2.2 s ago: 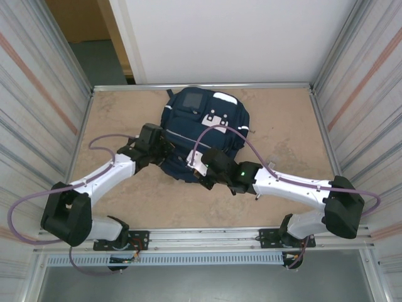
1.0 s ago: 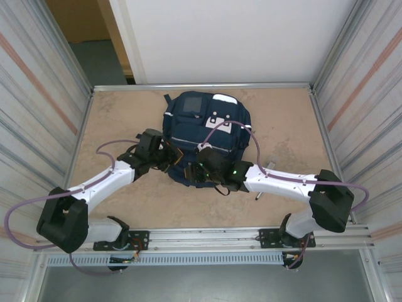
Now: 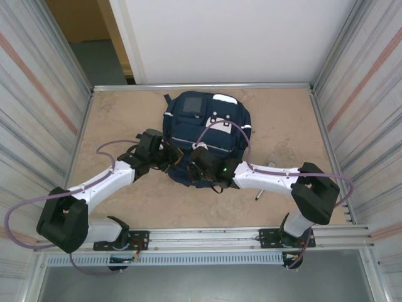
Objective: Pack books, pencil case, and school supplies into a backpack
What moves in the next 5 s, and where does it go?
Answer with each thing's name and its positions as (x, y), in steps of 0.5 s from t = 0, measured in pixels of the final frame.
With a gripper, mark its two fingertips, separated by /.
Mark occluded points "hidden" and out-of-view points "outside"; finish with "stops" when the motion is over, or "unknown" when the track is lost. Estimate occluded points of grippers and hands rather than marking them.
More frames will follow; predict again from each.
navy backpack: (206, 138) (204, 135) (201, 132) (200, 131) (199, 131) (198, 132) (198, 132) (198, 132) (197, 134) stops
robot's left gripper: (181, 154)/(181, 154) (177, 153)/(177, 153) (164, 139)/(165, 138) (165, 152)/(173, 145) (165, 159)/(171, 152) (169, 154)/(170, 154) (173, 153)/(173, 153) (171, 152)/(171, 152) (172, 156)/(172, 156) (159, 160)/(168, 154) (164, 151)/(171, 145)
robot's right gripper: (192, 166)/(192, 166) (211, 168)/(211, 168) (221, 161)/(221, 161) (196, 163)/(196, 163) (191, 165)/(191, 165) (189, 168)/(189, 168) (188, 168)/(191, 166) (193, 165)/(193, 165) (221, 153)/(223, 152) (228, 140)/(238, 138) (216, 149)/(226, 145)

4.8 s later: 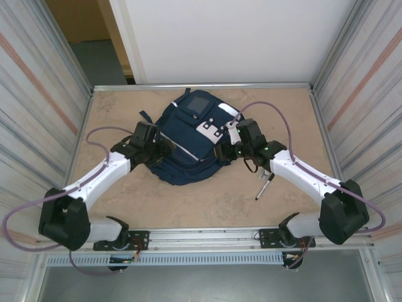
navy backpack: (196, 137) (197, 137) (198, 138) (199, 140) (199, 142) (200, 142) stops
robot's left gripper: (162, 154)/(171, 147) (172, 146)/(172, 146) (175, 140)/(175, 140) (173, 144)/(173, 144) (172, 147)/(172, 147) (173, 151)/(173, 151) (173, 152)/(173, 152) (173, 152)/(174, 152) (173, 153)/(173, 153) (174, 156)/(174, 155) (176, 157)/(176, 157)
robot's right gripper: (218, 148)/(228, 144) (212, 158)/(221, 152) (209, 159)/(217, 151) (209, 166)/(209, 165) (185, 179)/(190, 176) (198, 165)/(207, 160) (209, 167)/(218, 163) (206, 172)/(206, 172) (194, 178)/(194, 178) (189, 183)/(195, 178) (202, 175)/(206, 164)

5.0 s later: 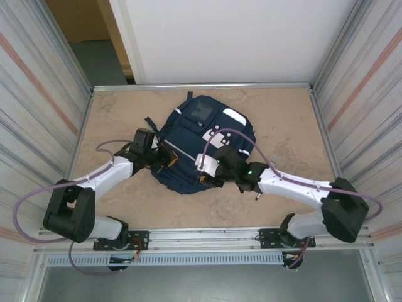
navy backpack: (202, 144) (202, 143) (201, 144) (200, 145) (200, 144) (200, 144) (205, 148) (207, 150) (209, 151) (210, 156) (206, 159)
robot's left gripper: (176, 157)/(176, 157) (176, 156)/(176, 156) (179, 158)/(185, 158) (188, 170)/(196, 172) (191, 169)/(194, 169) (188, 166)/(188, 166) (171, 159)/(171, 159) (187, 167)/(187, 167) (181, 165)/(182, 165) (182, 164)/(183, 164) (163, 158)/(166, 157)
robot's right gripper: (202, 175)/(206, 164) (203, 169)/(203, 166) (199, 163)/(199, 162) (197, 164)/(197, 162) (198, 163)/(199, 162) (198, 162)/(199, 161) (199, 168)/(200, 160) (198, 166)/(199, 164) (201, 169)/(203, 159) (198, 166)/(198, 165) (198, 175)/(198, 172)

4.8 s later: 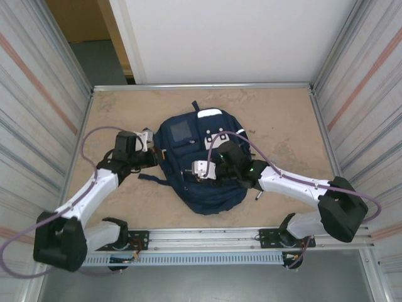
small clear plastic case: (269, 168) (269, 168) hidden hidden (269, 168) (268, 167) (266, 164) (245, 163) (223, 164) (226, 166) (223, 162)
robot's left gripper: (162, 154)/(163, 154) (164, 152)/(170, 152) (185, 160)/(194, 169) (203, 158)/(209, 172) (208, 154)/(209, 156) (197, 148)/(198, 150) (195, 150)/(196, 151) (194, 150)/(196, 151) (195, 150)/(196, 151) (195, 148)/(197, 148) (205, 150)/(207, 151)
robot's right gripper: (196, 173)/(197, 172) (203, 170)/(203, 168) (205, 167)/(208, 158) (216, 154)/(222, 145) (264, 133)/(286, 141) (266, 160)/(280, 165) (263, 161)/(272, 165) (251, 148)/(259, 152) (219, 154)/(225, 161) (224, 163)/(229, 171) (223, 148)/(229, 162)

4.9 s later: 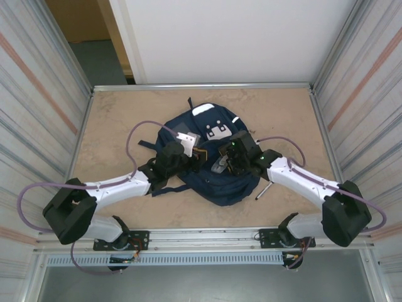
white marker with black cap: (267, 187) (267, 187) (267, 187) (267, 187) (267, 186) (265, 176) (242, 166) hidden hidden hidden hidden
robot's left gripper: (204, 150)/(206, 150) (208, 152)/(209, 153) (210, 156)/(211, 157) (210, 156)/(211, 157) (210, 157)/(212, 158) (209, 156)/(210, 157) (210, 155)/(212, 156) (211, 155)/(212, 156) (199, 153)/(205, 166) (198, 162)/(195, 175) (207, 167)/(207, 168)
robot's right gripper: (222, 150)/(228, 163) (233, 151)/(238, 160) (215, 157)/(217, 158) (232, 154)/(241, 162) (266, 182)/(274, 192) (266, 187)/(268, 189) (234, 155)/(236, 158) (232, 150)/(238, 161) (244, 158)/(256, 166) (240, 160)/(252, 167) (240, 163)/(252, 170)

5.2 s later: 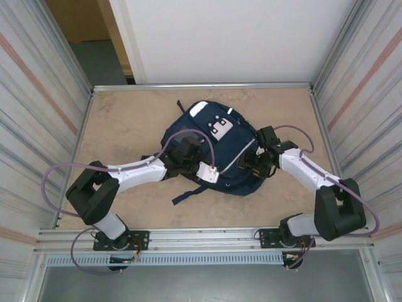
navy backpack: (214, 148) (215, 147) (200, 155) (185, 164) (188, 165) (188, 165) (187, 164) (183, 161) stops
robot's left gripper: (211, 167)/(211, 168) (217, 166)/(217, 167) (206, 168)/(206, 168) (206, 169)/(206, 169) (209, 167)/(209, 167) (209, 166)/(209, 166) (208, 165)/(208, 165) (201, 165)/(201, 166) (201, 169)/(201, 169) stops
robot's right gripper: (241, 164)/(252, 170) (238, 159)/(248, 165) (218, 150)/(223, 152) (228, 141)/(238, 143) (212, 179)/(219, 171) (213, 168)/(215, 166) (225, 163)/(225, 163) (228, 164)/(228, 164) (224, 170)/(227, 168) (222, 171)/(224, 169) (222, 172)/(222, 172)

